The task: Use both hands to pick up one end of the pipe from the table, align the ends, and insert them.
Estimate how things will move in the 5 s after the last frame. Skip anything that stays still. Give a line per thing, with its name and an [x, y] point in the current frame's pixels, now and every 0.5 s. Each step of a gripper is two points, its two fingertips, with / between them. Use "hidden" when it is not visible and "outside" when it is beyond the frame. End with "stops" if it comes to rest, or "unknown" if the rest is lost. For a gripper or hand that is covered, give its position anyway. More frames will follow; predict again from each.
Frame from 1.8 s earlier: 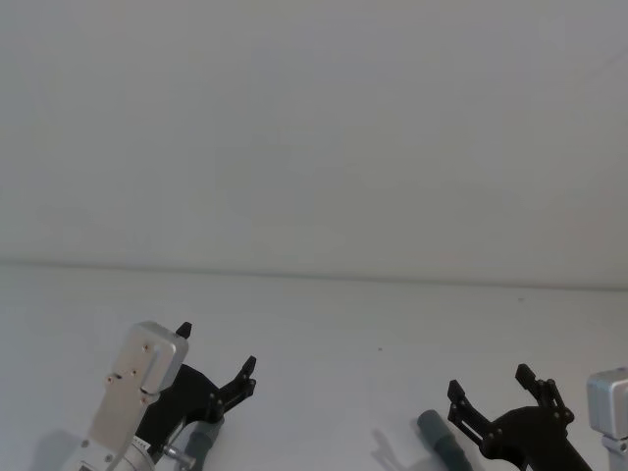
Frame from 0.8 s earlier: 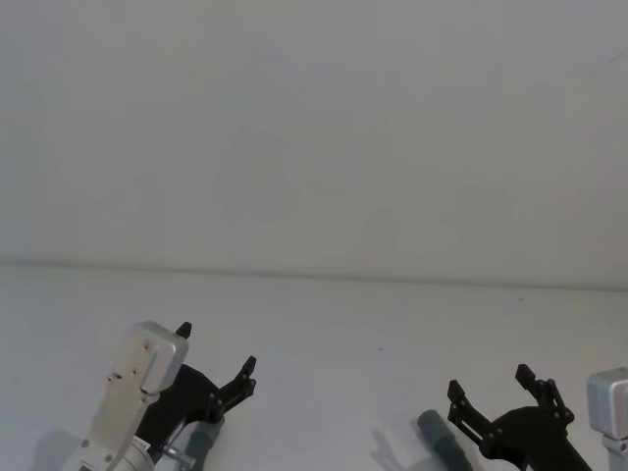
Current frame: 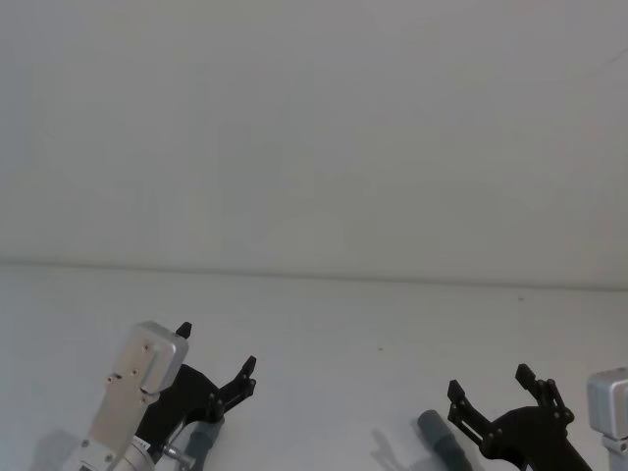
robot's left gripper: [192, 326]/[253, 361] [192, 326]/[253, 361] [192, 333]/[253, 366] [180, 362]/[243, 388] [162, 393]/[225, 421] [153, 416]/[215, 445] [151, 413]/[214, 437] [151, 411]/[213, 433] [159, 411]/[220, 433] [175, 415]/[234, 437] [179, 416]/[238, 438]

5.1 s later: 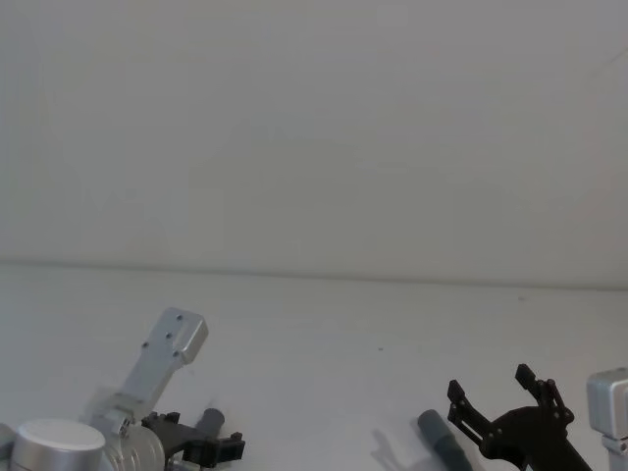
grey hose with white connector: [201, 443] [201, 443] [201, 443] [202, 443] [208, 443] [210, 443] [214, 428] [223, 406] [244, 369] [265, 332] [273, 324]
robot's left gripper: [180, 416]/[238, 438] [184, 422]/[242, 444] [188, 425]/[246, 447] [194, 426]/[241, 443] [207, 432]/[228, 439] [207, 432]/[228, 440] [210, 431]/[230, 439] [221, 392]/[240, 404] [243, 348]/[259, 365] [271, 319]/[285, 339] [287, 305]/[299, 328]

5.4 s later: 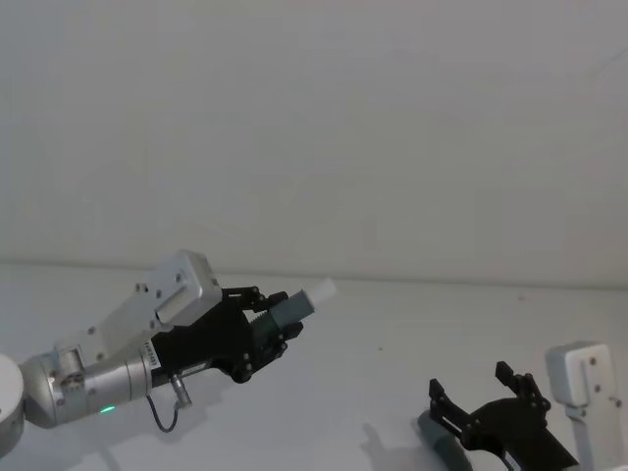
robot's right gripper: [431, 384]/[495, 365] [426, 378]/[490, 359] [416, 391]/[476, 366] [415, 408]/[474, 381] [419, 422]/[477, 394] [415, 427]/[472, 397] [417, 431]/[473, 403] [426, 441]/[483, 414] [428, 461]/[487, 433] outside/[486, 448] outside/[495, 462]

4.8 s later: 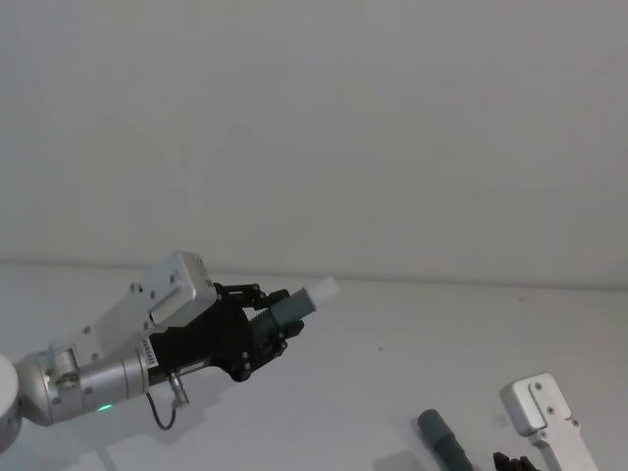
robot's right gripper: outside/[491, 457] outside/[496, 468] outside outside outside outside outside outside outside outside outside

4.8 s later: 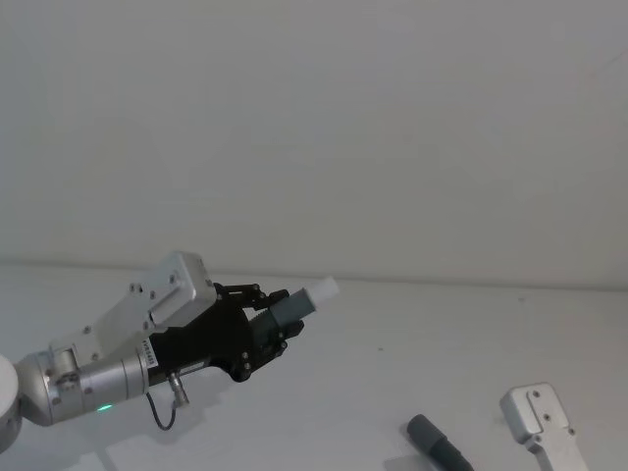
grey hose with white connector: [280, 316] [280, 316] [279, 316] [279, 318] [273, 323] [258, 319] [251, 301] [265, 303] [277, 336] [268, 357] [266, 367]
curved grey corrugated hose: [446, 455] [445, 456] [442, 448] [434, 406] [434, 359] [438, 336] [441, 359] [432, 402] [426, 406] [429, 417] [429, 425]
robot's left gripper: [291, 299]/[302, 323] [291, 299]/[302, 324] [291, 299]/[302, 323] [292, 301]/[301, 327] [286, 310]/[291, 339] [270, 305]/[272, 335] [265, 288]/[263, 320] [279, 291]/[276, 324] [294, 324]/[292, 357] [281, 345]/[280, 378] [274, 354]/[273, 387]
robot's right gripper: outside outside outside [446, 448]/[463, 444] [445, 401]/[460, 397] [453, 385]/[465, 376] [461, 410]/[469, 394] [461, 446]/[468, 425] [454, 450]/[462, 429] [458, 458]/[466, 437] [460, 469]/[468, 448]

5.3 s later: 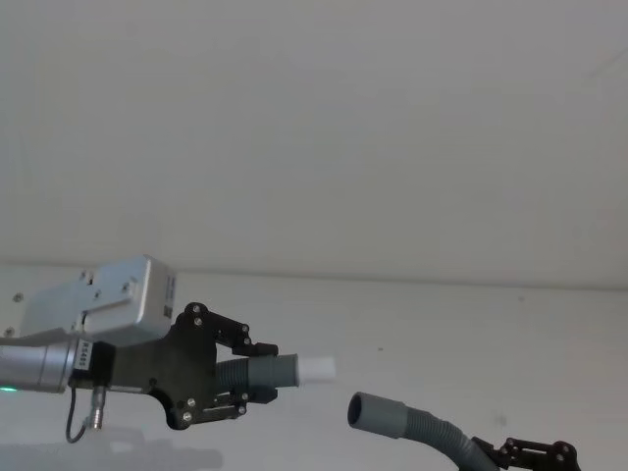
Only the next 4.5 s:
curved grey corrugated hose: [428, 430] [425, 422] [422, 419] [420, 417] stops
robot's left gripper: [278, 360]/[276, 393] [283, 368]/[281, 402] [273, 372]/[270, 405] [266, 364]/[263, 395] [272, 363]/[268, 395] [272, 365]/[268, 397] [269, 367]/[265, 398] [273, 367]/[268, 398] [277, 368]/[272, 400] [280, 371]/[275, 402]
robot's right gripper: [458, 469]/[466, 449] [454, 464]/[463, 444] [451, 458]/[460, 439] [449, 456]/[458, 437] stops

